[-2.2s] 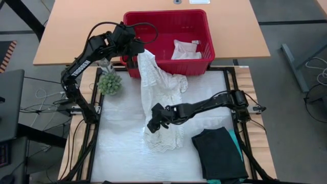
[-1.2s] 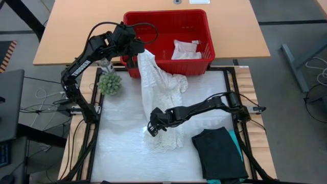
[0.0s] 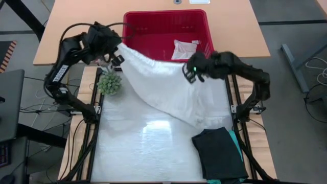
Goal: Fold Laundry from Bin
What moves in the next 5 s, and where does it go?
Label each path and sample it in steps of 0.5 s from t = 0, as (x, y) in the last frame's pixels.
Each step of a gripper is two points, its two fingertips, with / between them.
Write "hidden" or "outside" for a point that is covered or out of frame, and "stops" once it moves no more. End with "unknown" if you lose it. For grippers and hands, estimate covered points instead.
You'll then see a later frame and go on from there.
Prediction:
white lace top: (173, 87) (162, 88) (158, 102) (162, 119) (160, 125) (160, 125) stops
robot's left gripper: (117, 42)/(117, 42) (108, 39)/(108, 39) (116, 95)/(116, 95) (112, 136)/(112, 136) (114, 150)/(114, 152) (124, 121)/(124, 123) (134, 98)/(137, 100) (151, 86)/(154, 88) (152, 86)/(155, 89) (153, 95)/(153, 95) (142, 83)/(142, 83)
robot's right gripper: (197, 65)/(197, 65) (203, 49)/(203, 48) (189, 114)/(189, 113) (188, 146)/(189, 144) (190, 140)/(192, 132) (188, 116)/(193, 110) (192, 110)/(197, 105) (206, 105)/(213, 104) (205, 106)/(212, 105) (202, 108)/(208, 107) (202, 104)/(208, 103)

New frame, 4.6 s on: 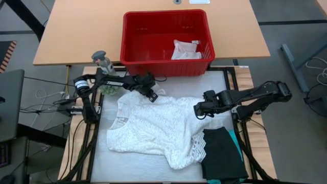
white lace top: (159, 125) (157, 124) (154, 122) (153, 119) (154, 111) (155, 109) (155, 117) stops
robot's left gripper: (152, 95)/(152, 95) (140, 80)/(140, 80) (130, 83)/(130, 83) (130, 83)/(130, 83) (128, 79)/(128, 79) (126, 79)/(126, 79) (129, 99)/(129, 99) (129, 106)/(129, 106) stops
robot's right gripper: (202, 109)/(208, 107) (199, 102)/(206, 101) (188, 96)/(194, 94) (184, 95)/(190, 94) (192, 84)/(192, 83) (194, 86)/(195, 85) (193, 108)/(195, 106) (186, 108)/(190, 100) (187, 107)/(189, 99) (191, 110)/(191, 106) (191, 110)/(191, 110)

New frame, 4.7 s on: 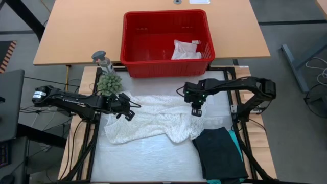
white lace top: (155, 117) (154, 118) (154, 118) (154, 118) (154, 118) (154, 118) (155, 118) (157, 109) (166, 93) (167, 80) (160, 103)
robot's left gripper: (130, 107)/(130, 107) (130, 107)/(130, 107) (130, 107)/(130, 107) (130, 107)/(130, 107) (130, 106)/(130, 106) (130, 106)/(130, 106) (134, 102)/(134, 102) (131, 83)/(131, 83) (125, 69)/(125, 69) (112, 54)/(112, 54) (119, 89)/(119, 89)
robot's right gripper: (192, 109)/(192, 109) (193, 121)/(193, 120) (191, 124)/(192, 116) (192, 123)/(193, 115) (191, 123)/(192, 117) (192, 121)/(192, 121) (192, 106)/(192, 106) (204, 80)/(204, 80) (211, 59)/(211, 59) (223, 44)/(223, 43) (215, 69)/(215, 69)

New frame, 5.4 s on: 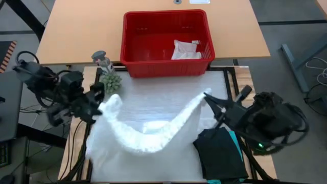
white lace top: (145, 147) (150, 111) (155, 91) (153, 111) (149, 112) (150, 109) (151, 110) (151, 111) (151, 112) (152, 122) (150, 130)
robot's left gripper: (103, 112)/(103, 112) (102, 74)/(102, 74) (114, 88)/(114, 88) (116, 97)/(116, 97) (101, 80)/(101, 80) (108, 87)/(108, 87) (111, 91)/(111, 91) (120, 79)/(120, 79) (124, 86)/(124, 86) (125, 119)/(125, 119) (126, 123)/(126, 123)
robot's right gripper: (205, 93)/(205, 93) (193, 64)/(193, 64) (195, 66)/(195, 66) (197, 86)/(198, 86) (204, 70)/(204, 70) (192, 73)/(193, 73) (198, 79)/(198, 79) (204, 70)/(204, 70) (194, 90)/(194, 90) (193, 117)/(193, 117) (191, 115)/(191, 115)

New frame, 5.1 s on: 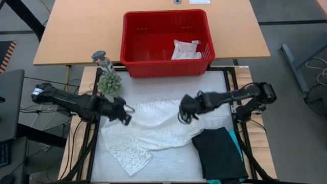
white lace top: (150, 131) (153, 121) (153, 125) stops
robot's left gripper: (128, 116)/(128, 116) (122, 84)/(122, 84) (125, 87)/(125, 87) (130, 92)/(130, 92) (131, 106)/(131, 106) (137, 111)/(137, 112) (132, 104)/(133, 106) (119, 119)/(119, 119) (117, 137)/(117, 138) (120, 141)/(120, 141) (119, 145)/(119, 145)
robot's right gripper: (189, 107)/(189, 106) (194, 75)/(194, 75) (192, 92)/(192, 92) (192, 99)/(192, 99) (192, 103)/(192, 102) (189, 108)/(192, 103) (167, 104)/(170, 98) (146, 109)/(147, 104) (133, 111)/(133, 109) (126, 115)/(126, 115) (131, 107)/(131, 107)

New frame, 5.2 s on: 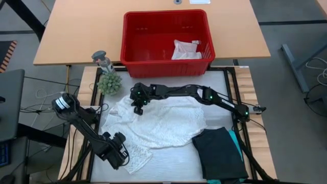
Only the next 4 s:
robot's left gripper: (119, 146)/(119, 146) (122, 151)/(122, 151) (122, 168)/(122, 168) (122, 156)/(122, 156) (118, 155)/(118, 155) (118, 155)/(118, 155) (118, 152)/(118, 152) (118, 138)/(118, 138) (117, 122)/(117, 122)
robot's right gripper: (131, 105)/(131, 104) (136, 103)/(136, 102) (136, 101)/(136, 101) (128, 105)/(128, 103) (122, 112)/(121, 104) (125, 112)/(125, 105) (123, 105)/(123, 105) (125, 91)/(125, 91) (126, 93)/(126, 93)

